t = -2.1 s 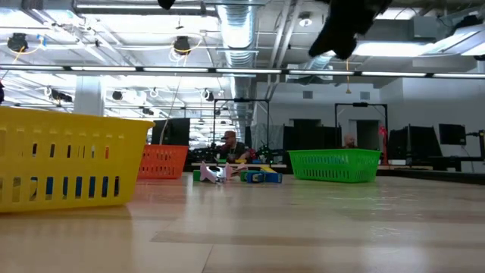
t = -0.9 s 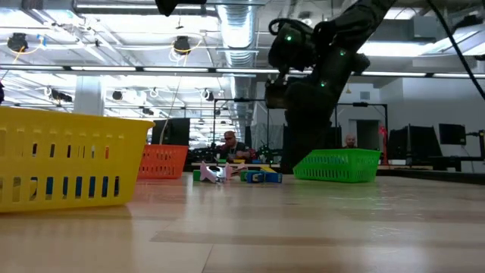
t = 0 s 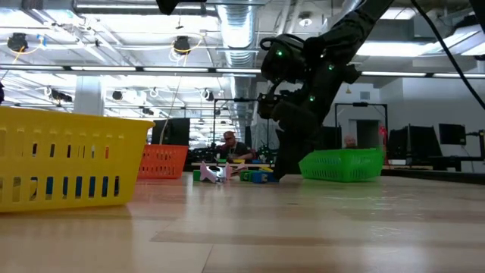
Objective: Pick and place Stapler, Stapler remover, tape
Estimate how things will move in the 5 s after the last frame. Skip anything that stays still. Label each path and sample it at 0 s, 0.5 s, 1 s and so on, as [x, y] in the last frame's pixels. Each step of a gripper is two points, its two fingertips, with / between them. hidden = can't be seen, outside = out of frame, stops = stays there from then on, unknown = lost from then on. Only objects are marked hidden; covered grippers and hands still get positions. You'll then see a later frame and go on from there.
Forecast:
yellow stapler: [268, 172] [268, 172] [268, 172] [268, 172] [268, 172] [268, 172] [268, 172] [268, 173] [268, 170] [264, 141] [258, 105]
robot's right gripper: [274, 178]/[275, 178] [275, 178]/[275, 178] [267, 141]/[267, 141] [266, 127]/[266, 127] [281, 135]/[276, 137] [276, 136]/[270, 137] [259, 163]/[259, 163] [261, 171]/[262, 171] [265, 173]/[265, 173] [258, 139]/[258, 139] [257, 80]/[257, 82]

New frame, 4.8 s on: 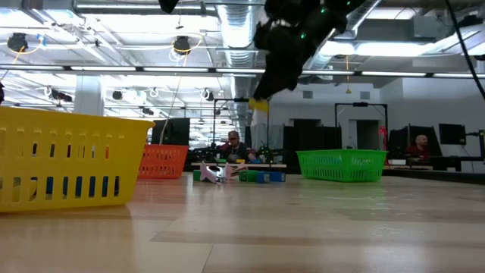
robot's right gripper: [255, 98]/[255, 100] [257, 39]/[258, 42] outside outside outside outside outside outside outside outside outside

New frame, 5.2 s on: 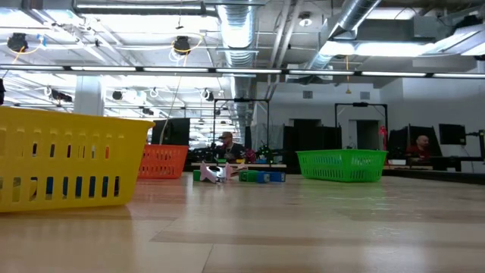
yellow stapler: hidden hidden [138, 21] [109, 50] [81, 79] [73, 98] [53, 172] [49, 187] stops
robot's left gripper: outside outside [139, 34]/[131, 25] [83, 93]/[71, 86] [66, 99]/[59, 90] [74, 97]/[63, 81] [113, 80]/[98, 45] [170, 41]/[160, 5] outside outside outside
robot's right gripper: outside outside outside outside outside outside outside outside [270, 63]/[271, 74] [276, 133]/[276, 137] [277, 151]/[276, 154]

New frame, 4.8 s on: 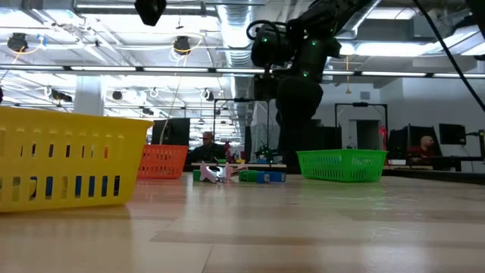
blue stapler: [271, 177] [271, 177] [271, 177] [271, 177] [271, 177] [265, 154] [255, 88] [253, 35] [254, 17] [252, 20] [249, 29]
robot's left gripper: outside [192, 1]/outside [192, 1]/outside [192, 2]/outside [192, 2]/outside [192, 2]/outside [193, 2]/outside [194, 1]/outside [203, 22]/[203, 2] [223, 26]/outside [222, 38]/[229, 11]
robot's right gripper: [280, 152]/[279, 155] [278, 153]/[277, 156] [274, 163]/[272, 165] [277, 180]/[276, 181] [277, 181]/[277, 181] [273, 169]/[273, 169] [257, 93]/[257, 93] [261, 36]/[261, 36] [259, 22]/[259, 22] [259, 20]/[259, 20] [253, 37]/[253, 37]

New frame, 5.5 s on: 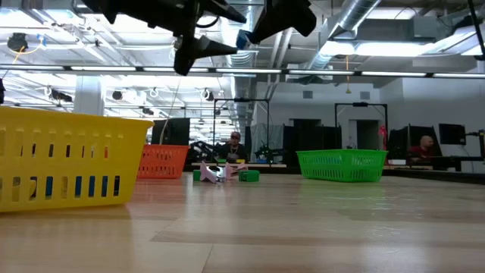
robot's left gripper: [237, 51]/[245, 23] [240, 52]/[247, 26] [241, 46]/[245, 33] [242, 43]/[244, 36] [242, 43]/[244, 36] [239, 35]/[241, 28] [225, 5]/outside outside outside outside outside
robot's right gripper: [251, 41]/[251, 41] [249, 39]/[249, 39] [249, 39]/[249, 39] [249, 39]/[249, 39] [248, 37]/[248, 34] outside outside outside outside outside outside

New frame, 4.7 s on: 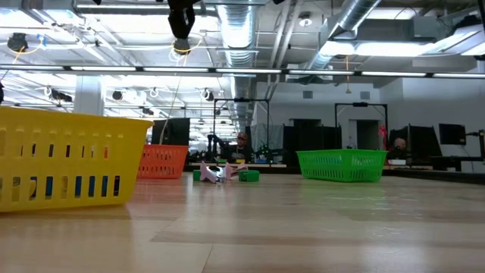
blue stapler: hidden hidden hidden hidden [91, 2] [105, 9] [93, 61] [88, 83] [75, 117] [53, 173] [49, 184]
robot's left gripper: outside outside outside outside outside [102, 20]/[89, 9] [87, 92]/[72, 85] [86, 95]/[71, 89] [90, 99]/[63, 86] [108, 87]/[71, 66] [173, 28]/[165, 9]

